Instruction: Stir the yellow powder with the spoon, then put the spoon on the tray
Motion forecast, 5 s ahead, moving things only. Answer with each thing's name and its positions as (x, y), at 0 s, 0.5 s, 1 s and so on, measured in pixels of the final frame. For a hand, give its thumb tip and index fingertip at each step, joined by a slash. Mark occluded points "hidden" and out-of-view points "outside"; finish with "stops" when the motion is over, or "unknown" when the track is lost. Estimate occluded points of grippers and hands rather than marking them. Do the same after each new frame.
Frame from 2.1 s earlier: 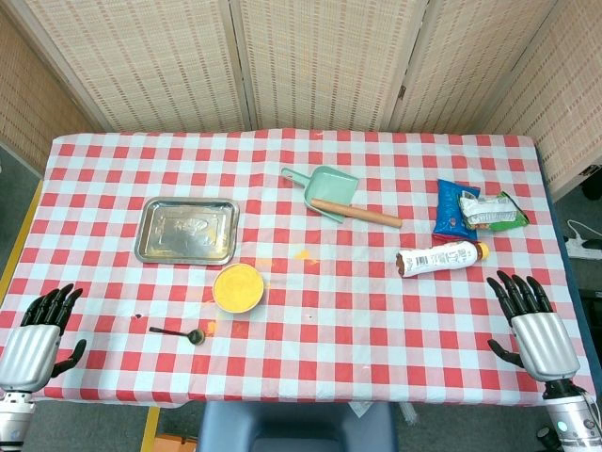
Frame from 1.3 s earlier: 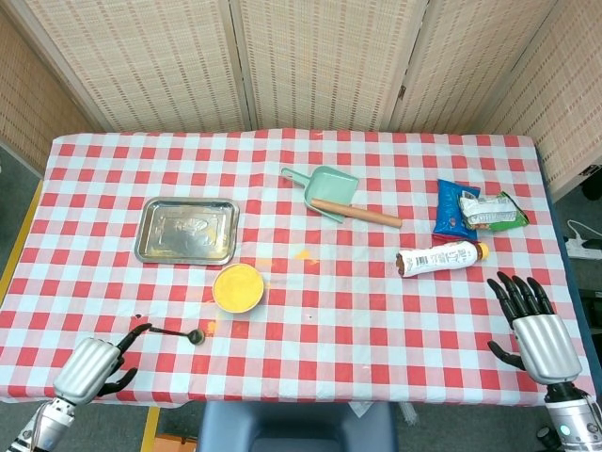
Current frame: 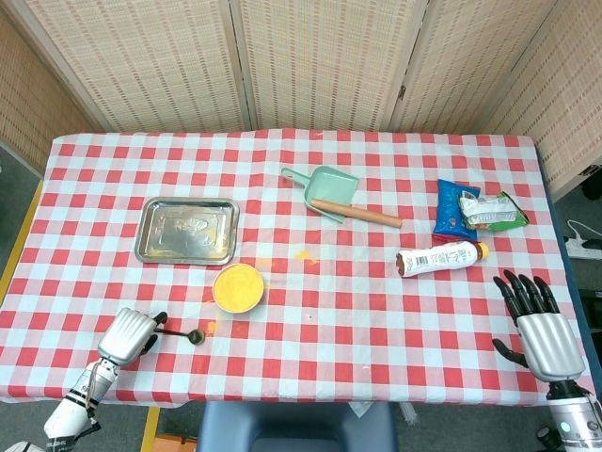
small dark spoon: (179, 334) (179, 334) (177, 337) (172, 338) (169, 339) (171, 326) (183, 299) (208, 281) (212, 276) (215, 282) (216, 284)
left robot hand: (156, 336)/(165, 319) (165, 336)/(172, 322) (166, 335)/(171, 323) (164, 336)/(169, 325) (159, 336)/(164, 325) (156, 322)/(159, 312) (168, 295)/(171, 284) (194, 278)/(199, 267) (203, 274)/(208, 262) (208, 280)/(214, 268) (211, 282)/(220, 261)
right robot hand: (493, 340)/(494, 278) (493, 339)/(494, 277) (493, 339)/(494, 277) (492, 339)/(494, 277) (492, 340)/(493, 278) (491, 341)/(492, 278) (493, 343)/(494, 279) (498, 342)/(501, 278) (500, 340)/(504, 276) stops

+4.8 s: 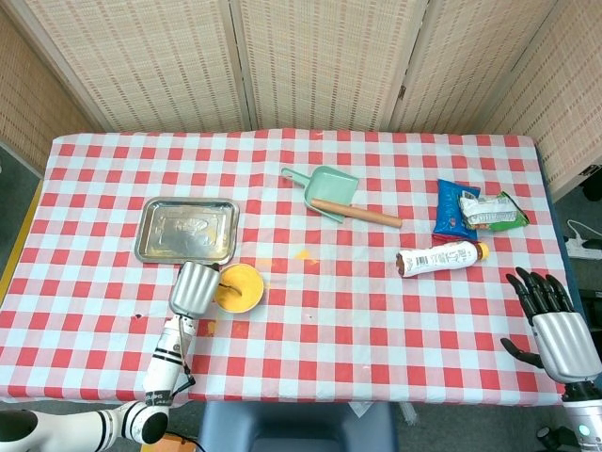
left robot hand: (210, 282)/(216, 269) (208, 283)/(220, 251) (192, 281)/(199, 259) (190, 281)/(196, 263) (196, 281)/(202, 264) (196, 279)/(202, 264) (194, 277)/(199, 264) (192, 276)/(197, 265) (190, 275)/(195, 265) (192, 276)/(196, 266) (195, 273)/(199, 262)
right robot hand: (501, 339)/(507, 275) (500, 339)/(506, 275) (496, 342)/(499, 278) (493, 343)/(495, 279) (493, 342)/(495, 279) (494, 342)/(495, 279) (493, 342)/(494, 279) (492, 341)/(493, 279) (492, 341)/(492, 279) (491, 343)/(491, 280) (490, 349)/(490, 284)

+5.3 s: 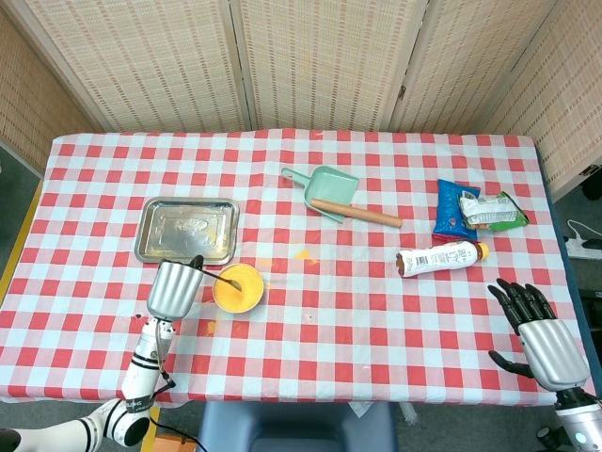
small dark spoon: (215, 277) (224, 270) (222, 275) (218, 280) (216, 276) (221, 273) (218, 284) (210, 288) (215, 290) (224, 282) (219, 279)
left robot hand: (197, 271)/(200, 260) (208, 266)/(212, 254) (207, 272)/(211, 260) (202, 276)/(206, 266) (201, 272)/(205, 260) (208, 269)/(212, 257) (202, 280)/(207, 268) (194, 282)/(198, 270) (201, 282)/(206, 270) (209, 273)/(214, 261) (201, 273)/(205, 261)

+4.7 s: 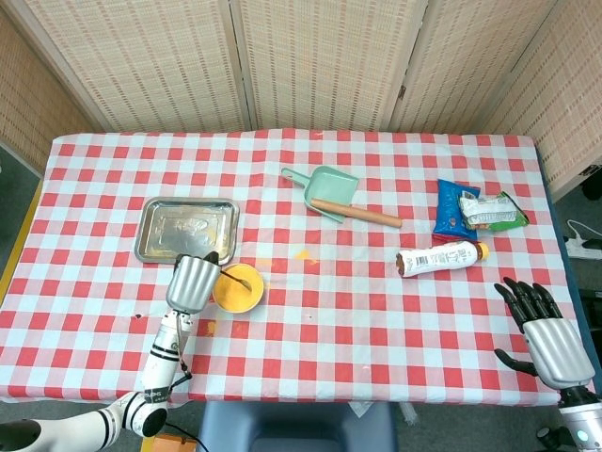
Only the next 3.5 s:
small dark spoon: (229, 276) (216, 281) (219, 285) (224, 275) (220, 272) (199, 244) (192, 236) (196, 243)
left robot hand: (212, 268)/(216, 257) (199, 274)/(202, 263) (204, 274)/(208, 263) (209, 266)/(213, 254) (200, 264)/(203, 253) (173, 238)/(175, 226) (168, 231)/(170, 218) (174, 234)/(180, 202)

